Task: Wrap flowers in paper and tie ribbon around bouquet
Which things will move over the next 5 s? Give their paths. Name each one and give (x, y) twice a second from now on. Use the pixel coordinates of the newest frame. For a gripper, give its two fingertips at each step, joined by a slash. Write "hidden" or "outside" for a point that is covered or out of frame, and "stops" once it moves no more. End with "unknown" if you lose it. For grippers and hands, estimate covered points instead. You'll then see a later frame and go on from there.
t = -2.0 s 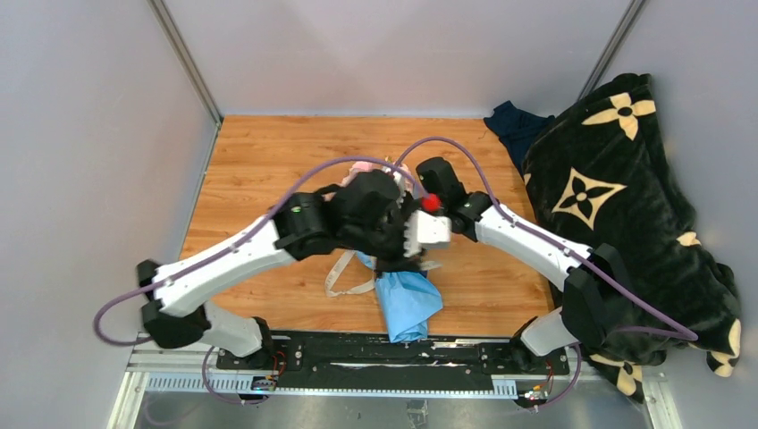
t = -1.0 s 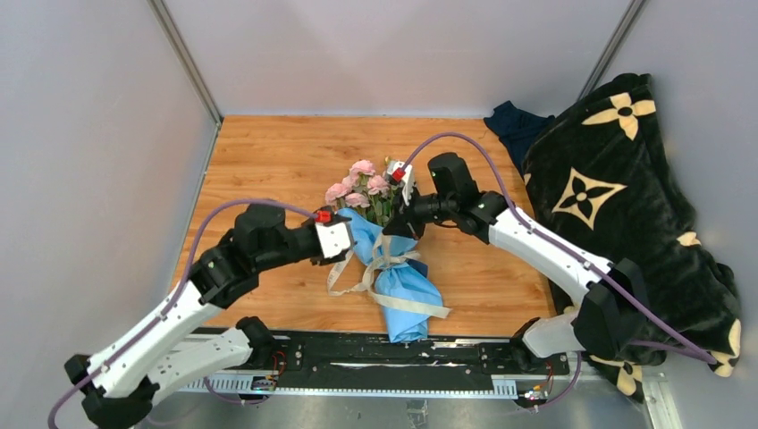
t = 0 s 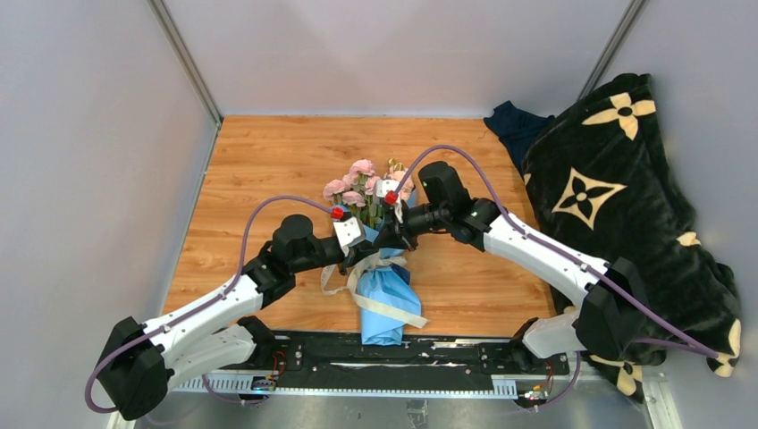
cream ribbon: (372, 287) (372, 287) (371, 286) (371, 286) (371, 286) (371, 286) (371, 286) (370, 281) (376, 271) (372, 279) (373, 280)
robot's left gripper: (379, 249)/(379, 249) (370, 244)/(370, 244) (366, 244)/(366, 244) (365, 244)/(365, 244) (371, 249)/(371, 250) (370, 256)/(370, 256) (366, 251)/(366, 251) (364, 248)/(364, 248) (356, 270)/(356, 270) (340, 308)/(340, 308) (345, 284)/(326, 304)
robot's right gripper: (373, 246)/(373, 246) (377, 246)/(379, 235) (374, 265)/(377, 256) (371, 267)/(374, 259) (383, 250)/(383, 250) (386, 258)/(390, 248) (367, 300)/(370, 284) (370, 292)/(370, 292) (418, 273)/(418, 273) (425, 277)/(425, 277) (416, 280)/(416, 280)

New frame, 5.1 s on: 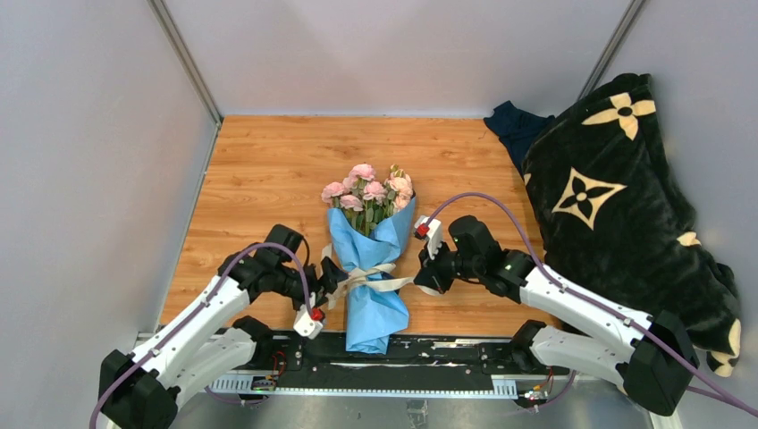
robot's left gripper: (348, 277)/(328, 301) (350, 277)/(328, 305) (366, 254)/(363, 271) (363, 270)/(358, 281) (361, 283)/(352, 298) (360, 279)/(353, 291) (356, 292)/(354, 294) (361, 269)/(361, 269) (366, 271)/(365, 279) (363, 274)/(360, 289) (361, 272)/(361, 273)
robot's right gripper: (415, 280)/(415, 280) (413, 278)/(413, 278) (415, 281)/(415, 281) (414, 281)/(414, 281) (416, 284)/(416, 284) (418, 288)/(418, 288) (416, 286)/(416, 286) (420, 268)/(420, 268) (417, 260)/(417, 260) (418, 270)/(418, 270) (413, 285)/(413, 285)

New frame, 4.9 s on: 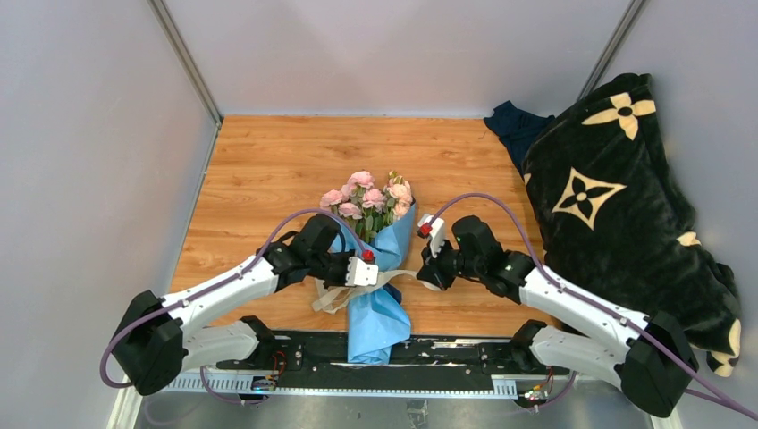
cream ribbon: (372, 288) (372, 296) (376, 300) (382, 302) (387, 305) stops
robot's left gripper: (360, 278)/(360, 278) (361, 273)/(361, 273) (362, 291)/(362, 291) (368, 305)/(368, 307) (364, 304)/(358, 315) (358, 308)/(350, 320) (356, 306)/(348, 318) (345, 295)/(338, 307) (336, 282)/(329, 306) (331, 296)/(329, 305) (333, 294)/(333, 294)
robot's right gripper: (417, 276)/(417, 276) (405, 308)/(409, 297) (369, 243)/(371, 240) (368, 273)/(369, 271) (368, 289)/(370, 287) (368, 304)/(374, 294) (362, 300)/(362, 300) (364, 284)/(364, 284) (365, 281)/(365, 281) (368, 283)/(369, 283) (358, 290)/(361, 284)

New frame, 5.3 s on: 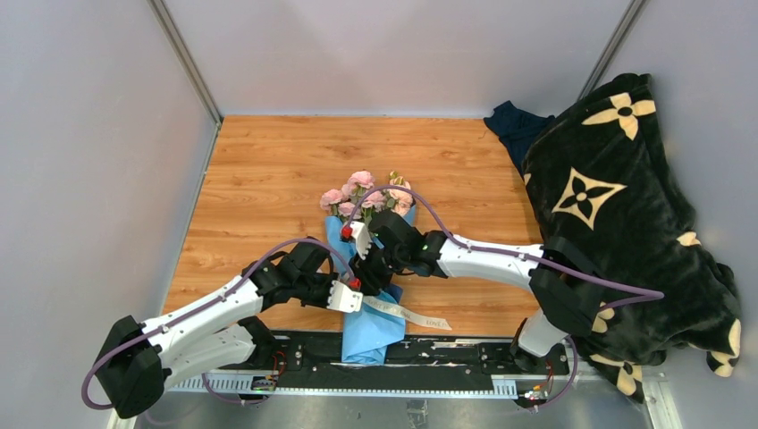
cream ribbon: (388, 306) (380, 299) (376, 287) (382, 277) (385, 273) (381, 274) (382, 274) (383, 274) (383, 274) (378, 272) (367, 271)
robot's left gripper: (333, 294)/(333, 294) (328, 289)/(328, 289) (320, 280)/(320, 280) (309, 267)/(309, 268) (310, 262)/(310, 262) (340, 239)/(337, 262) (364, 267)/(363, 280) (369, 266)/(369, 274) (365, 271)/(365, 271) (350, 272)/(350, 273) (321, 297)/(321, 297)
robot's right gripper: (355, 294)/(358, 286) (358, 283)/(358, 283) (413, 266)/(413, 266) (443, 280)/(443, 280) (449, 279)/(449, 279) (440, 255)/(451, 253) (428, 258)/(436, 255) (428, 259)/(435, 256) (427, 259)/(435, 256) (417, 265)/(427, 258) (410, 277)/(423, 268)

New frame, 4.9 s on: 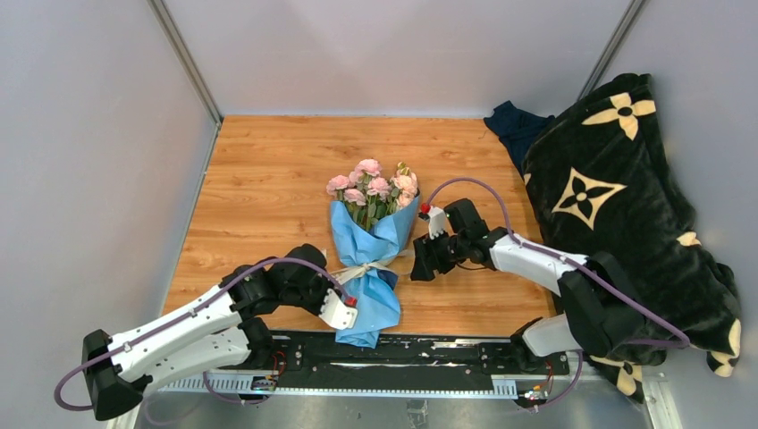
robot's left gripper: (330, 289)/(330, 290) (312, 306)/(312, 306) (312, 304)/(312, 305) (306, 312)/(306, 312) (318, 308)/(311, 316) (333, 269)/(329, 287) (323, 285)/(323, 285) (326, 235)/(326, 235) (322, 235)/(322, 235) (322, 240)/(322, 240) (345, 246)/(345, 249)
robot's right gripper: (411, 277)/(425, 268) (408, 281)/(418, 264) (399, 285)/(403, 270) (401, 274)/(401, 274) (396, 251)/(396, 251) (396, 255)/(396, 255) (401, 260)/(401, 260) (417, 296)/(417, 296) (418, 307)/(418, 307) (423, 305)/(425, 304) (393, 242)/(399, 237)

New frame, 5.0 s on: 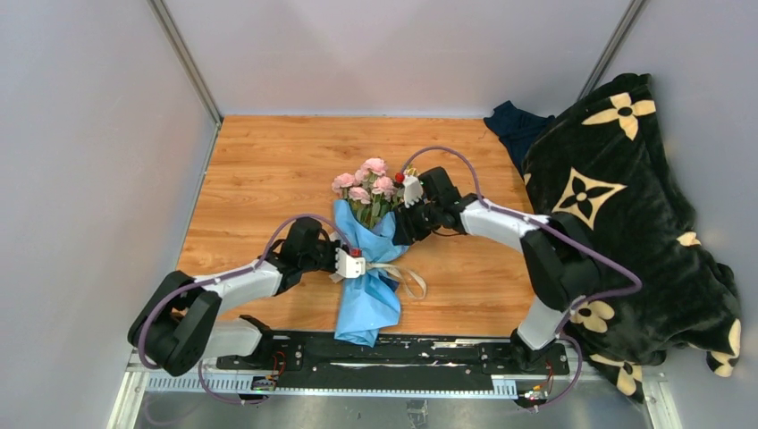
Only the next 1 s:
pink flower bouquet in blue paper: (374, 249) (379, 224) (379, 224)
cream ribbon: (378, 279) (386, 243) (385, 243)
robot's left gripper: (342, 246)/(342, 249) (341, 221)/(337, 254) (231, 203)/(267, 222)
robot's right gripper: (394, 243)/(400, 238) (414, 193)/(432, 183) (487, 212)/(518, 212)

